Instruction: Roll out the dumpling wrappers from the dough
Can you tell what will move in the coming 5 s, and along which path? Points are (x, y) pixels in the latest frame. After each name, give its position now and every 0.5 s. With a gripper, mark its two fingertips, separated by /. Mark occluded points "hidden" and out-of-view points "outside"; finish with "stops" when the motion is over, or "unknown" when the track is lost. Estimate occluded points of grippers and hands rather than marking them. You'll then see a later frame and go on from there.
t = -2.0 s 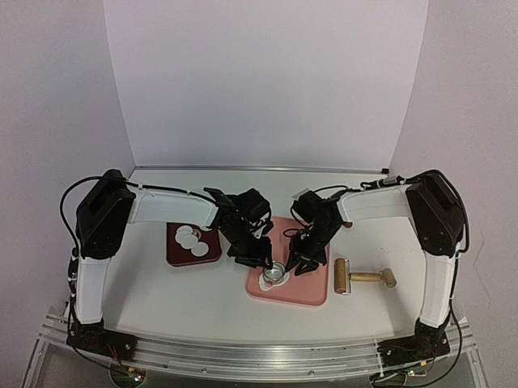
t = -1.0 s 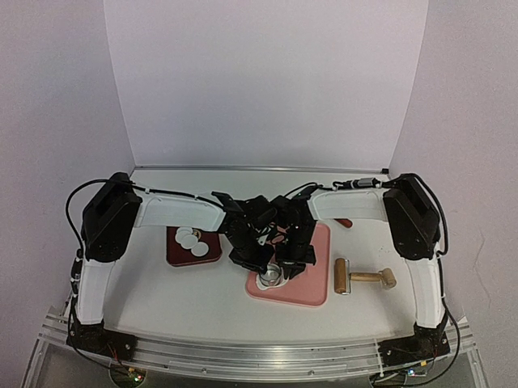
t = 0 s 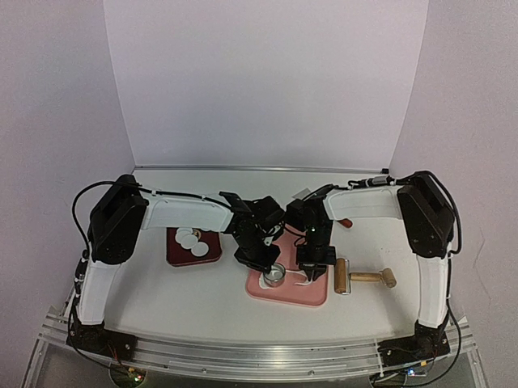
white dough scrap: (283, 279) (283, 274) (281, 267) (282, 255) (291, 237) (293, 235) (295, 229) (294, 236) (294, 238) (291, 246) (291, 247)
left gripper: (266, 273)/(270, 271) (269, 274)/(273, 271) (270, 274)/(274, 272) (270, 272)/(274, 271) (274, 276)/(278, 274) (279, 270)/(285, 268) (278, 268)/(284, 267) (284, 237)/(297, 235) (282, 230)/(305, 226) (284, 237)/(306, 234) (252, 237)/(276, 236)
right gripper: (310, 280)/(314, 280) (308, 273)/(312, 274) (301, 263)/(305, 263) (295, 246)/(298, 246) (299, 230)/(303, 231) (303, 229)/(315, 232) (308, 221)/(328, 226) (308, 228)/(329, 235) (308, 229)/(329, 236) (306, 223)/(328, 232) (304, 227)/(325, 232)

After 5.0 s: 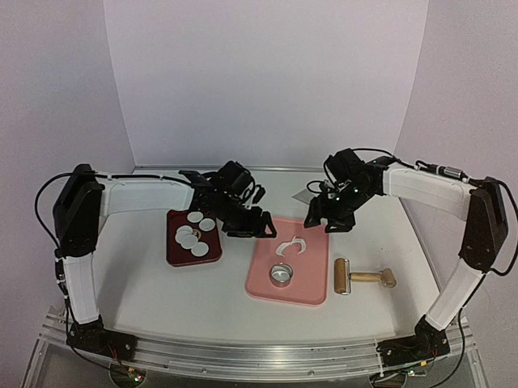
metal ring cutter: (281, 275) (279, 273) (277, 272) (278, 270) (318, 242) (359, 240) (354, 246) stops
metal scraper with wooden handle: (322, 207) (322, 207) (322, 207) (322, 207) (322, 207) (322, 207) (322, 207) (322, 207) (322, 207) (318, 201) (303, 181)
left gripper: (252, 237)/(276, 236) (246, 246)/(270, 244) (241, 255)/(264, 253) (253, 263)/(276, 261) (244, 258)/(269, 254) (237, 247)/(261, 242) (231, 241)/(256, 234) (222, 228)/(247, 221) (221, 217)/(245, 207) (222, 214)/(246, 204) (229, 206)/(253, 194)
right gripper: (304, 227)/(325, 232) (295, 244)/(309, 249) (286, 261)/(292, 265) (284, 265)/(288, 269) (322, 239)/(327, 242) (365, 240)/(369, 242) (354, 235)/(362, 237) (342, 211)/(360, 213) (337, 222)/(353, 220) (336, 223)/(346, 222) (322, 213)/(330, 213)

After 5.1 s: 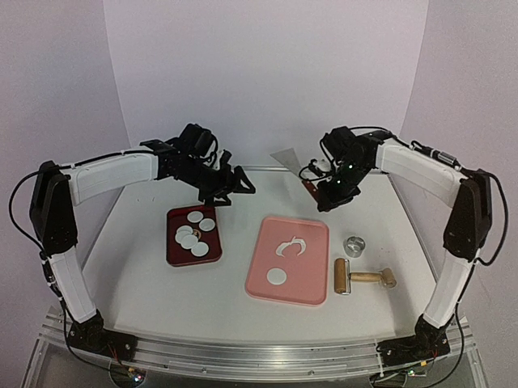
metal scraper with wooden handle: (299, 175) (259, 211) (245, 215) (238, 213) (232, 206) (232, 160) (235, 160) (250, 169) (276, 187) (334, 231) (335, 267)
left gripper: (231, 204)/(255, 192) (212, 201)/(234, 182) (212, 198)/(225, 184) (217, 191)/(220, 187) (207, 183)/(210, 179) (197, 145)/(200, 141) (197, 151)/(199, 147) (192, 173)/(199, 162) (188, 205)/(205, 187) (211, 247)/(235, 237) (231, 264)/(251, 257)
right gripper: (319, 210)/(326, 210) (286, 248)/(293, 248) (272, 253)/(280, 253) (263, 249)/(272, 248) (256, 227)/(273, 231) (267, 170)/(285, 189) (261, 163)/(269, 180) (271, 166)/(275, 177) (295, 179)/(298, 183) (349, 214)/(354, 219) (354, 249)/(358, 255)

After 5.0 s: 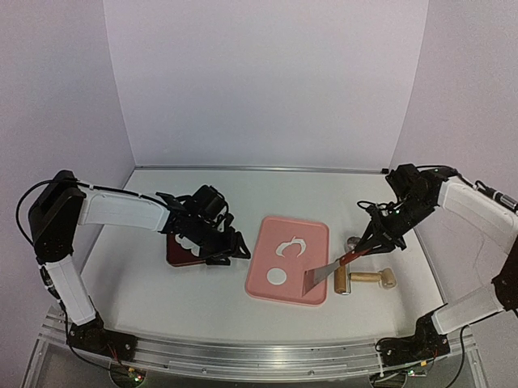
round white dough wrapper: (277, 276) (276, 276) (274, 277) (268, 278) (263, 277) (259, 276) (258, 275) (259, 276) (257, 276) (255, 276) (252, 276)
metal scraper with wooden handle: (335, 268) (331, 265) (323, 267) (318, 271) (313, 270) (309, 269) (310, 268) (315, 267) (306, 273) (303, 272) (299, 272)
left gripper: (230, 264)/(250, 257) (242, 267)/(263, 261) (247, 268)/(267, 263) (248, 269)/(269, 264) (248, 270)/(271, 266) (248, 271)/(271, 267) (248, 271)/(269, 268) (248, 272)/(265, 270) (249, 273)/(261, 271) (247, 272)/(260, 270) (245, 269)/(261, 266)
right gripper: (355, 249)/(359, 255) (348, 251)/(352, 257) (342, 256)/(346, 261) (338, 259)/(342, 265) (333, 259)/(337, 265) (330, 259)/(334, 266) (331, 258)/(335, 265) (335, 256)/(339, 263) (326, 261)/(331, 267) (324, 261)/(328, 267) (321, 261)/(325, 267)

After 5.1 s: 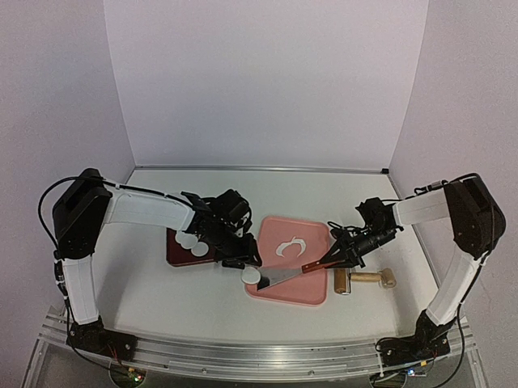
round white dough wrapper: (251, 276) (251, 276) (251, 276) (252, 275) (263, 273) (275, 269) (281, 266) (287, 264) (296, 263) (308, 259) (318, 249)
metal scraper with wooden handle: (299, 272) (299, 272) (299, 272) (299, 272) (299, 272) (299, 272) (300, 272) (310, 270) (323, 270) (337, 268) (344, 259)
left gripper: (244, 268)/(261, 265) (243, 272)/(263, 267) (242, 275)/(265, 269) (244, 277)/(267, 269) (256, 273)/(279, 265) (270, 268)/(292, 261) (262, 263)/(285, 257) (255, 259)/(279, 254) (251, 255)/(273, 251) (249, 256)/(270, 252) (251, 255)/(270, 253)
right gripper: (320, 261)/(325, 268) (320, 261)/(325, 268) (320, 261)/(325, 268) (320, 261)/(325, 268) (320, 261)/(325, 267) (321, 260)/(326, 267) (322, 260)/(327, 267) (332, 261)/(336, 268) (345, 262)/(349, 269) (359, 261)/(363, 269) (366, 255)/(369, 262)

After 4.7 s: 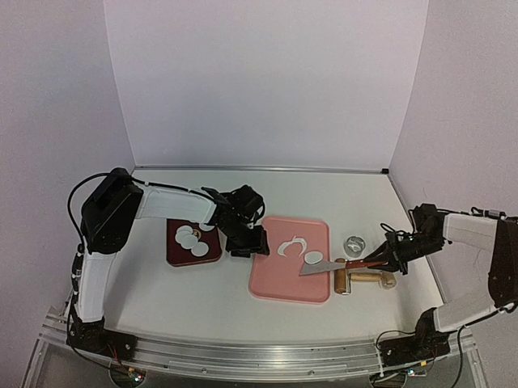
round white dough wrapper: (313, 257) (321, 244) (324, 236) (326, 230) (327, 227) (314, 214) (283, 209) (224, 217) (192, 226) (184, 236) (197, 238)
metal scraper with wooden handle: (342, 266) (346, 255) (347, 247) (347, 241) (349, 238) (339, 225) (310, 218) (252, 220) (235, 220) (255, 211) (322, 192)
dark red tray with wrappers: (193, 235) (193, 235) (193, 235) (193, 235) (193, 235) (193, 235) (193, 235) (193, 235) (195, 235) (200, 235) (213, 234)
left gripper: (250, 256)/(270, 254) (251, 255)/(270, 253) (252, 255)/(270, 254) (253, 255)/(270, 254) (252, 255)/(270, 253) (232, 227)/(252, 221) (210, 203)/(232, 194) (186, 187)/(207, 175) (172, 183)/(193, 171) (164, 188)/(186, 176) (154, 200)/(179, 186)
right gripper: (363, 259)/(367, 268) (367, 252)/(370, 259) (367, 246)/(370, 253) (367, 241)/(370, 248) (368, 237)/(371, 244) (360, 224)/(363, 231) (331, 215)/(335, 222) (273, 214)/(277, 220) (251, 212)/(255, 218) (265, 204)/(270, 209) (336, 185)/(340, 190)

